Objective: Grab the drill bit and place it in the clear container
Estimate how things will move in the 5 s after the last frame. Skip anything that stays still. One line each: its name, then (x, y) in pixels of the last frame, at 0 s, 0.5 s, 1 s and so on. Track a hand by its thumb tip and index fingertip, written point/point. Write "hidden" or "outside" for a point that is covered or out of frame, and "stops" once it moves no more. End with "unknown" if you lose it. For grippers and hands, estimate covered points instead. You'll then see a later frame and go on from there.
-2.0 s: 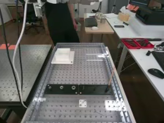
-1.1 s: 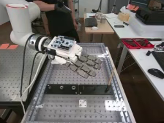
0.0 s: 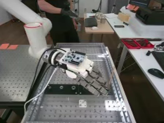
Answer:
white and grey robot hand: (88, 80)/(101, 78) (92, 81)/(100, 80) (93, 83)/(100, 83) (94, 83)/(99, 83) (94, 83)/(98, 83) stops
human hand in black glove on the left: (74, 14)/(78, 17) (75, 16)/(78, 19) (75, 17)/(78, 20) (75, 17)/(79, 19) (75, 17)/(79, 19) (75, 16)/(78, 19) (75, 16)/(78, 19) (75, 17)/(78, 19) (75, 17)/(78, 20) (75, 17)/(78, 20) (76, 18)/(80, 21)

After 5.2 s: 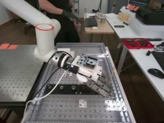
thin metal drill bit: hidden hidden hidden hidden (96, 65) (92, 41) (91, 41) (92, 52) (92, 55) (93, 57) (93, 58)
white and grey robot hand: (94, 83)/(97, 83) (95, 84)/(97, 84) (95, 84)/(97, 84) (94, 74)/(97, 74) (94, 63)/(97, 63) (89, 39)/(92, 38) (90, 39)/(92, 39) (91, 50)/(93, 49) (91, 46)/(97, 46) (92, 39)/(103, 38) (89, 28)/(105, 25)
human hand in black glove on the left: (76, 18)/(81, 21) (76, 18)/(80, 21) (76, 18)/(80, 20) (75, 10)/(79, 12) (74, 1)/(78, 2) outside (77, 5)/(80, 7) (78, 8)/(81, 10) outside outside outside
bare human hand on the right: (76, 28)/(77, 30) (76, 28)/(77, 30) (76, 28)/(77, 30) (76, 27)/(77, 29) (76, 27)/(77, 29) outside outside (76, 29)/(77, 31) (75, 23)/(77, 25) (75, 15)/(76, 17) (78, 14)/(81, 15)

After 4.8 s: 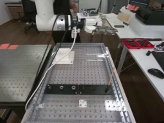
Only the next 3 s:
white and grey robot hand: (92, 34)/(106, 33) (85, 20)/(103, 13) (82, 21)/(103, 11) (81, 24)/(103, 12) (80, 22)/(101, 10) (77, 18)/(97, 7) (74, 14)/(94, 3)
bare human hand on the right: (74, 10)/(76, 13) (84, 21)/(89, 20) (86, 23)/(92, 21) (86, 23)/(91, 21) (86, 23)/(91, 21) outside outside

